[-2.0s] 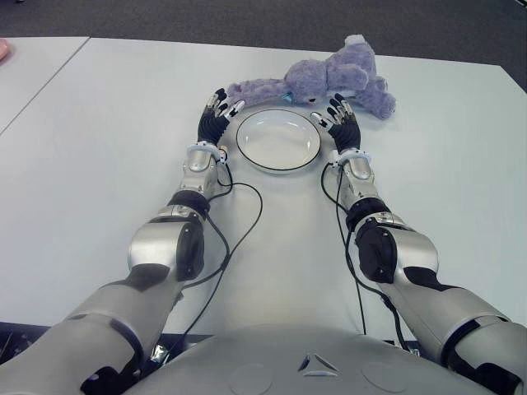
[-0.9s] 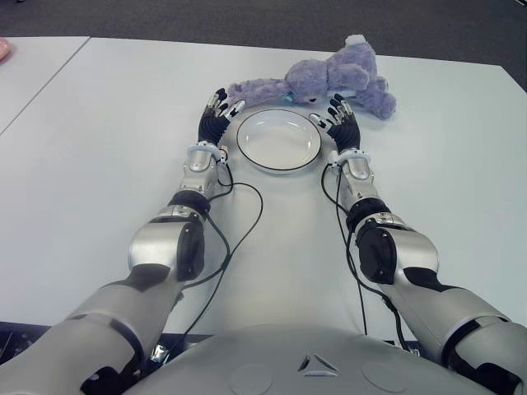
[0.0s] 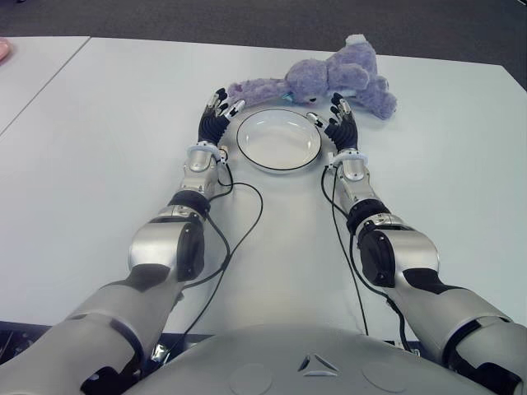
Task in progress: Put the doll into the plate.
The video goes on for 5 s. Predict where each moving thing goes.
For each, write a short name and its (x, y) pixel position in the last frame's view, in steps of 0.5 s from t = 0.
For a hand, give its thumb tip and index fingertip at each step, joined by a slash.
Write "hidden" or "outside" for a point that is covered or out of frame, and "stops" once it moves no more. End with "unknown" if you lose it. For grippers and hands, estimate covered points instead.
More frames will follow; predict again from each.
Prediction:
right robot hand: (309, 114)/(336, 94) (311, 114)/(338, 91) (320, 114)/(348, 92) (322, 114)/(351, 88) (330, 106)/(358, 78) (338, 97)/(364, 67) (342, 86)/(369, 54) (344, 83)/(371, 49) (343, 86)/(369, 51) (341, 93)/(363, 58) (343, 99)/(361, 61)

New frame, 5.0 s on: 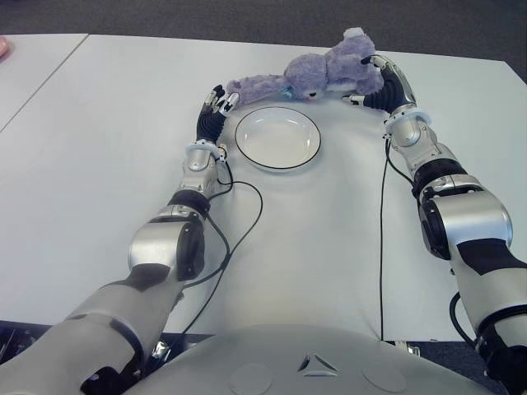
left robot hand: (236, 94)/(219, 86) (236, 94)/(219, 86) (236, 94)/(219, 86) (236, 94)/(219, 86) (236, 94)/(220, 86) (237, 94)/(221, 86) (240, 95)/(224, 87) (246, 97)/(228, 89) stops
right robot hand: (343, 99)/(361, 61) (347, 98)/(365, 60) (348, 97)/(358, 67) (348, 97)/(355, 71) (349, 95)/(353, 70) (347, 90)/(343, 70) (328, 134)/(323, 119) (336, 147)/(330, 124) (347, 158)/(347, 126) (348, 162)/(349, 126) (355, 148)/(359, 112)

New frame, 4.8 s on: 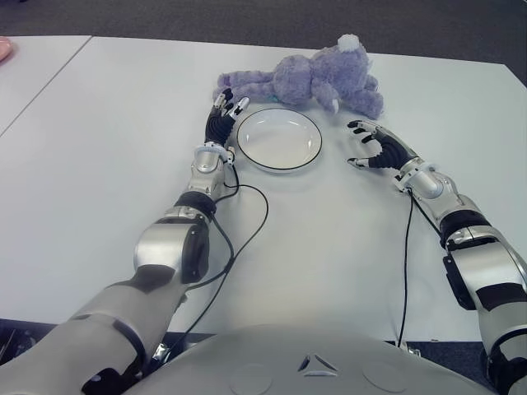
right robot hand: (348, 160)/(348, 125) (365, 130)/(375, 93) (378, 93)/(402, 58) (384, 71)/(411, 37) (385, 62)/(408, 26) (370, 49)/(390, 7) (330, 51)/(343, 11) (296, 86)/(296, 53) (283, 100)/(282, 67) (290, 111)/(293, 79) (300, 114)/(305, 82)

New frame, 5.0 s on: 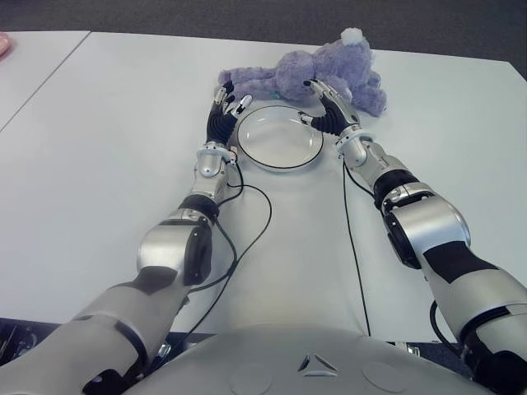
purple plush rabbit doll: (318, 76) (321, 73) (328, 70) stops
right robot hand: (300, 114)/(305, 82) (311, 110)/(316, 78) (333, 95)/(341, 62) (342, 91)/(345, 60) (349, 88)/(345, 60) (356, 81)/(348, 57) (362, 67)/(355, 46) (371, 33)/(377, 8) (370, 29)/(380, 1) (359, 43)/(369, 11) (344, 71)/(352, 40)

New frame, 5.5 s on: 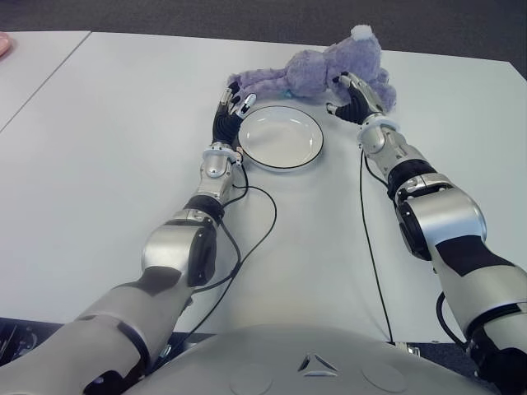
purple plush rabbit doll: (328, 72) (324, 77) (324, 79) (324, 80) (323, 82) (330, 93) (342, 105) (347, 109) stops
white plate with dark rim: (279, 139) (279, 139) (279, 139) (279, 139) (279, 139) (282, 142) (287, 148) stops
left robot hand: (254, 95)/(235, 83) (254, 95)/(234, 83) (254, 95)/(234, 83) (253, 95)/(234, 83) (253, 95)/(234, 83) (253, 95)/(235, 83) (254, 95)/(236, 84) (255, 96)/(236, 85) (258, 96)/(239, 87) (262, 94)/(244, 90) (262, 93)/(244, 90)
right robot hand: (328, 105)/(333, 79) (326, 118)/(333, 92) (324, 125)/(331, 100) (324, 128)/(329, 103) (326, 132)/(332, 104) (340, 142)/(342, 121) (364, 154)/(359, 143) (380, 163)/(373, 154) (385, 170)/(380, 158) (385, 166)/(391, 148) (393, 145)/(411, 125)

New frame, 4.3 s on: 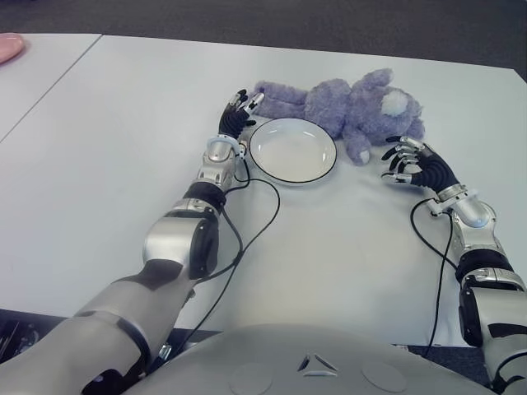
purple plush rabbit doll: (349, 110) (350, 108) (350, 105) (349, 103) (349, 102) (349, 102) (348, 101) stops
right robot hand: (382, 175)/(383, 158) (390, 153)/(403, 134) (397, 133)/(419, 114) (399, 126)/(420, 111) (400, 122)/(419, 112) (402, 120)/(424, 110) (405, 117)/(435, 104) (425, 107)/(446, 98) (446, 97)/(441, 88) (437, 92)/(430, 83) (405, 93)/(428, 57)

